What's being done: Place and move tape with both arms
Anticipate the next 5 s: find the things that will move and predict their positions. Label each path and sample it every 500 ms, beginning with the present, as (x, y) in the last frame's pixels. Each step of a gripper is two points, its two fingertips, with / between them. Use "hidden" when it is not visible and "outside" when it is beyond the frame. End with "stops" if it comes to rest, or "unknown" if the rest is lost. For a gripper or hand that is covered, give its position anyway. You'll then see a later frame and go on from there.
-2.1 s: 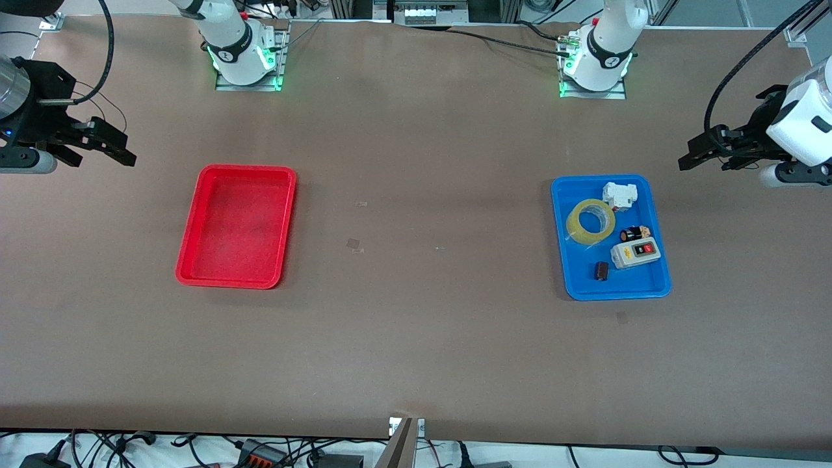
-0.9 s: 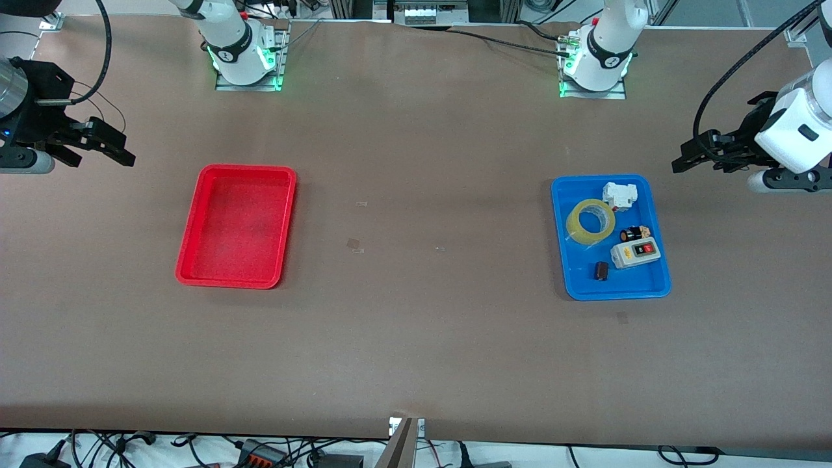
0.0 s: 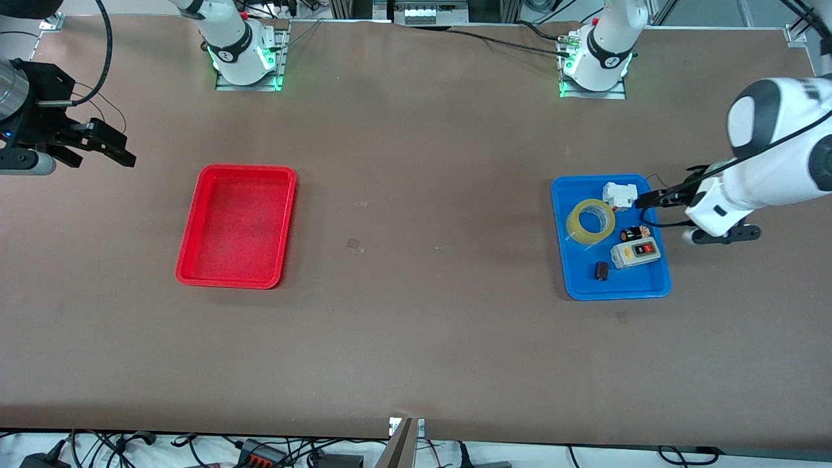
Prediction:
yellow tape roll: (590, 222) (590, 222) (590, 222) (590, 223) (589, 223) (572, 218) (505, 203) (443, 202) (413, 206) (393, 207) (394, 209)
robot's left gripper: (640, 205)/(678, 201) (607, 215)/(641, 212) (589, 221)/(621, 219) (586, 223)/(616, 221) (596, 224)/(605, 224) (593, 221)/(601, 221) (520, 201)/(529, 200) (450, 198)/(459, 196) (420, 200)/(428, 199) (404, 202)/(413, 200) (394, 207)/(419, 202)
robot's right gripper: (73, 158)/(125, 159) (73, 159)/(125, 160) (73, 159)/(125, 160) (73, 159)/(125, 160) (73, 159)/(125, 160) (73, 159)/(125, 160) (73, 159)/(125, 160) (71, 162)/(122, 165) (70, 165)/(120, 167) (71, 167)/(121, 169) (92, 167)/(142, 169)

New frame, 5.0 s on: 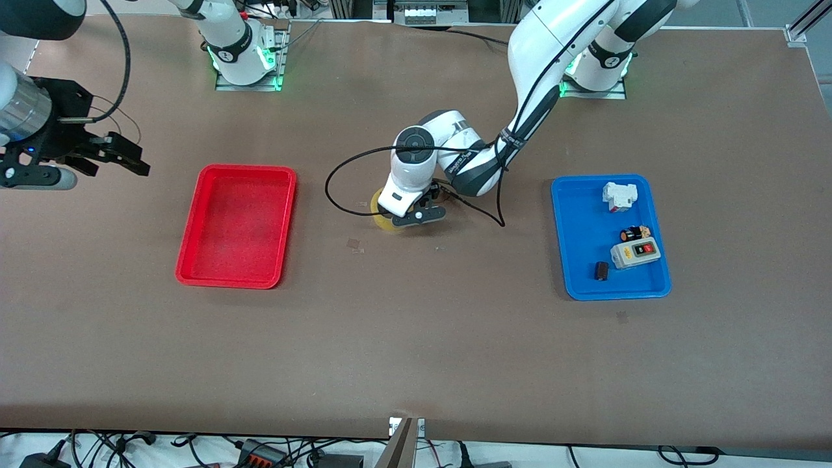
yellow tape roll: (394, 209) (397, 213) (398, 213) (398, 213) (398, 213) (388, 212) (375, 211) (361, 209) (293, 206) (238, 204) (236, 210)
robot's left gripper: (395, 207)/(419, 202) (404, 219)/(438, 210) (456, 222)/(495, 209) (564, 193)/(611, 183) (650, 195)/(699, 184) (688, 192)/(737, 182) (700, 185)/(748, 178) (691, 179)/(740, 174) (670, 173)/(719, 170) (673, 180)/(722, 177) (673, 180)/(722, 177)
robot's right gripper: (91, 167)/(141, 169) (157, 167)/(206, 166) (250, 181)/(294, 179) (317, 202)/(355, 199) (355, 209)/(389, 208) (362, 214)/(394, 213) (376, 216)/(383, 216) (339, 209)/(347, 209) (250, 206)/(258, 207) (214, 205)/(221, 205) (216, 212)/(223, 212)

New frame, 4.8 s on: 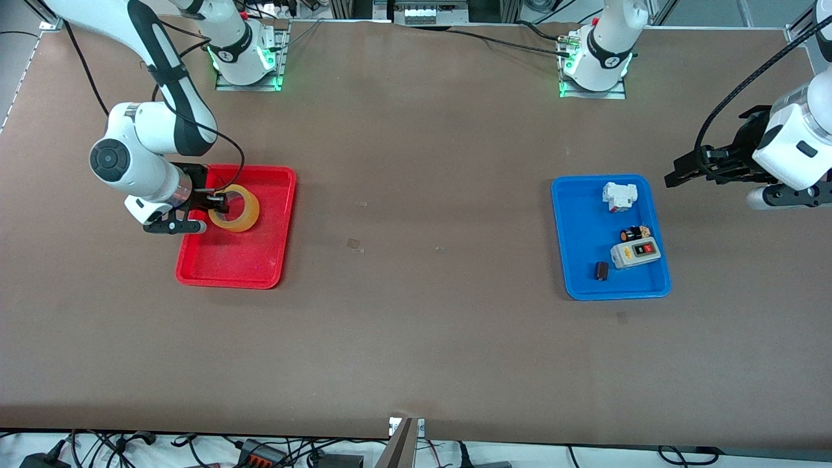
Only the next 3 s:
robot's right gripper: (212, 210)/(219, 210) (215, 213)/(226, 213) (181, 218)/(215, 219) (127, 199)/(169, 199) (69, 156)/(119, 156) (40, 147)/(93, 148) (48, 152)/(99, 154)

